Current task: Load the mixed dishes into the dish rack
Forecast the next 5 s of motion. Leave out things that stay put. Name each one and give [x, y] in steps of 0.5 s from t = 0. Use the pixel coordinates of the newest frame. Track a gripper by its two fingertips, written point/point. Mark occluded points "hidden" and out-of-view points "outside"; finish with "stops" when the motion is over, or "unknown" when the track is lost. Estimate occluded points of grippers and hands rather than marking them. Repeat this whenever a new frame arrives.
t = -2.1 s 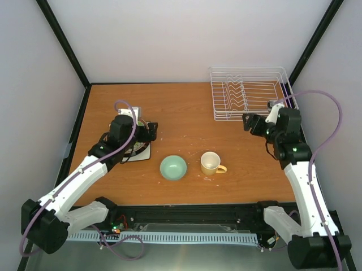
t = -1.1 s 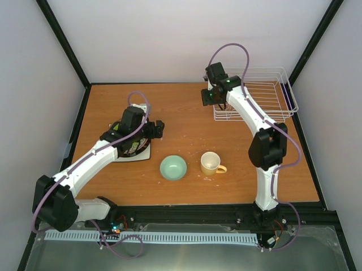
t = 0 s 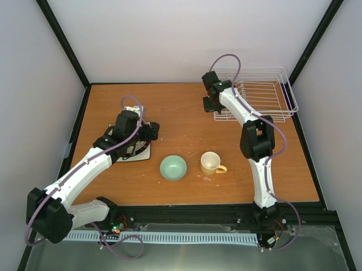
white wire dish rack: [253, 94] [252, 95] [240, 102] [226, 112] [219, 119] [214, 122] stops
robot's left gripper: [139, 125]/[159, 126] [138, 125]/[158, 125] [136, 123]/[156, 123] [127, 123]/[148, 124] [121, 128]/[141, 130] [118, 129]/[139, 131] [120, 129]/[142, 131] [121, 124]/[143, 127] [133, 126]/[151, 132] [145, 127]/[160, 133] [148, 128]/[162, 135]
robot's right gripper: [213, 109]/[214, 109] [212, 110]/[213, 110] [198, 119]/[199, 119] [183, 134]/[184, 134] [173, 139]/[174, 139] [167, 140]/[170, 141] [159, 140]/[172, 140] [166, 113]/[182, 114] [224, 152]/[230, 153] [217, 167]/[225, 166] [230, 161]/[238, 162]

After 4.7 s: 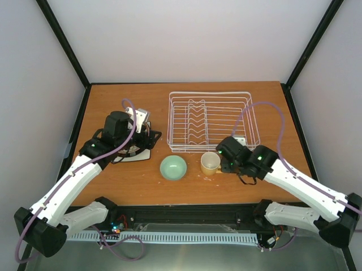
yellow mug: [212, 164] [212, 164] [212, 164] [212, 164] [208, 162] [200, 134] [203, 100] [209, 92] [209, 98] [209, 104] [207, 106]
robot's left gripper: [147, 128]/[161, 134] [148, 128]/[163, 134] [147, 128]/[162, 135] [146, 129]/[161, 135] [145, 130]/[160, 136] [161, 118]/[177, 130] [157, 122]/[177, 133] [185, 126]/[197, 140] [194, 115]/[200, 126] [199, 116]/[203, 127] [203, 118]/[204, 120]
robot's right gripper: [226, 162]/[233, 162] [222, 160]/[229, 161] [216, 159]/[223, 158] [214, 158]/[219, 157] [214, 157]/[215, 157] [213, 122]/[213, 122] [212, 106]/[212, 106] [214, 95]/[214, 96] [215, 103]/[214, 104] [210, 107]/[209, 107] [208, 108]/[207, 109]

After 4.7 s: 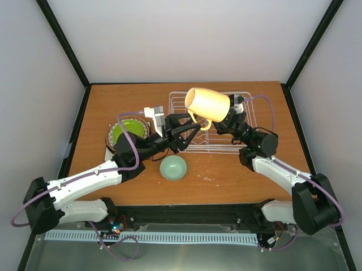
yellow mug: [207, 106] [208, 106] [215, 93] [225, 91] [238, 120] [234, 114] [232, 111] [233, 118] [235, 120] stops
robot's left gripper: [196, 114]/[200, 124] [203, 119]/[204, 120] [200, 115]/[201, 117] [224, 94]/[226, 96] [231, 127]/[232, 128] [229, 124]/[230, 125] [228, 116]/[229, 117] [227, 124]/[228, 125] [226, 124]/[230, 126] [223, 119]/[231, 126] [204, 86]/[224, 96]
robot's right gripper: [209, 108]/[208, 108] [208, 108]/[207, 108] [212, 110]/[204, 112] [242, 117]/[247, 118] [265, 135]/[275, 137] [265, 136]/[275, 139] [260, 136]/[270, 138] [256, 136]/[266, 138] [254, 136]/[264, 138] stops

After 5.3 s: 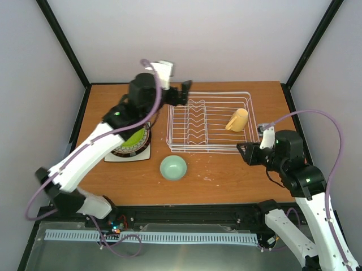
pale green bowl: [173, 168] [173, 168] [173, 168] [173, 168] [173, 168] [173, 168] [173, 168] [174, 166] [174, 165] [175, 163] [178, 157]
robot's left gripper: [165, 75]/[190, 81] [126, 103]/[147, 105] [137, 132]/[149, 134] [121, 134]/[134, 134] [114, 133]/[128, 132] stops
robot's right gripper: [238, 146]/[245, 146] [233, 146]/[239, 145] [189, 161]/[196, 155] [177, 184]/[184, 169] [170, 191]/[175, 173] [166, 190]/[172, 172] [167, 183]/[174, 166] [166, 188]/[172, 171] [171, 182]/[175, 171] [170, 175]/[170, 173] [160, 174]/[161, 172]

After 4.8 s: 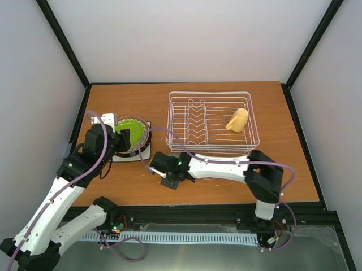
pale green bowl: [175, 164] [182, 142] [210, 117] [224, 119] [226, 117] [228, 109] [228, 105] [230, 100] [229, 102] [224, 104] [221, 107]
robot's left gripper: [115, 131]/[128, 130] [118, 130]/[131, 129] [130, 125]/[142, 125] [135, 123]/[147, 123] [140, 122]/[152, 122] [183, 127]/[187, 130] [210, 110]/[201, 113] [211, 112]/[203, 112] [218, 100]/[208, 99] [223, 94]/[211, 93] [223, 97]/[213, 94]
robot's right gripper: [168, 178]/[168, 175] [175, 148]/[175, 146] [210, 111]/[209, 112] [227, 116]/[226, 117] [227, 108]/[226, 109] [229, 98]/[228, 99] [231, 96]/[229, 96] [232, 89]/[230, 90] [232, 93]/[230, 94] [228, 95]/[226, 96] [226, 97]/[224, 98]

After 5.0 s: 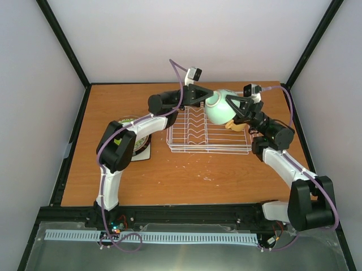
pale green bowl: [221, 107] [219, 106] [218, 105] [218, 107] [218, 109] [218, 113] [223, 122] [229, 131] [231, 131] [232, 128] [224, 131]
robot's left gripper: [222, 97]/[213, 94] [220, 98]/[211, 94] [219, 103]/[211, 100] [219, 103]/[211, 99] [219, 105]/[212, 101] [219, 109]/[211, 107] [234, 116]/[233, 116] [231, 127]/[235, 125] [229, 136]/[234, 134] [231, 124]/[234, 122] [225, 128]/[230, 126]
robot's right gripper: [225, 97]/[224, 98] [223, 97]/[222, 98] [220, 95]/[218, 96] [221, 94]/[219, 96] [227, 94]/[220, 98] [253, 98]/[247, 102] [265, 107]/[263, 108] [262, 113]/[262, 114] [265, 111]/[265, 113] [266, 109]/[265, 111] [267, 109]/[265, 110]

